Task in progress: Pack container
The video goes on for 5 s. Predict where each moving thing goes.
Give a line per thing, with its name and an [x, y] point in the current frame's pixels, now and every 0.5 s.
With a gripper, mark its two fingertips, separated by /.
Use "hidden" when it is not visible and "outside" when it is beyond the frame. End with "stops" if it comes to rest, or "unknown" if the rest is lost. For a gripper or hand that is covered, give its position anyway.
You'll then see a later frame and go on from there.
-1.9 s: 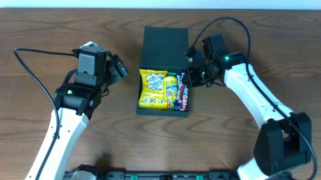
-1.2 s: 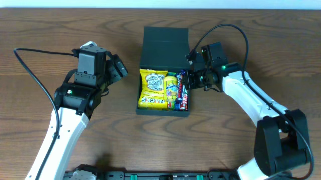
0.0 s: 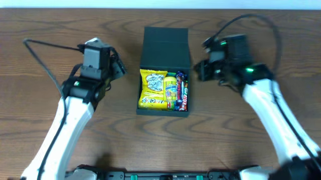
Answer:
dark green box with hinged lid: [164, 72] [164, 72] [164, 72] [164, 72] [167, 66] [166, 72] [164, 87] [163, 91] stops
robot's left gripper: [106, 61]/[123, 55] [129, 51]/[129, 51] [137, 51]/[137, 51] [146, 51]/[146, 51] [149, 43]/[149, 43] [152, 31]/[153, 31] [149, 41]/[149, 41] [134, 56]/[135, 56] [137, 94]/[137, 94] [139, 100]/[140, 100] [111, 92]/[111, 92]
robot's right gripper: [194, 68]/[194, 68] [204, 73]/[204, 73] [192, 68]/[192, 68] [184, 65]/[184, 65] [185, 55]/[185, 55] [189, 46]/[189, 46] [186, 66]/[186, 66] [200, 73]/[200, 73] [191, 83]/[191, 83] [191, 85]/[191, 85] [220, 87]/[220, 87]

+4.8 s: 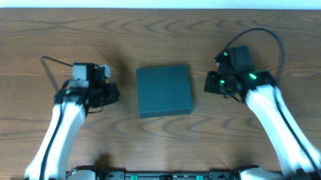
robot's left gripper: [122, 89]/[122, 89] [103, 114]/[104, 114] [98, 117]/[121, 119] [99, 123]/[121, 124] [94, 107]/[118, 111] [93, 102]/[118, 106] stops
robot's right gripper: [205, 85]/[205, 85] [216, 118]/[216, 118] [203, 128]/[224, 127] [203, 129]/[224, 128] [203, 129]/[224, 128] [203, 129]/[224, 128] [204, 129]/[225, 128] [208, 128]/[231, 124] stops

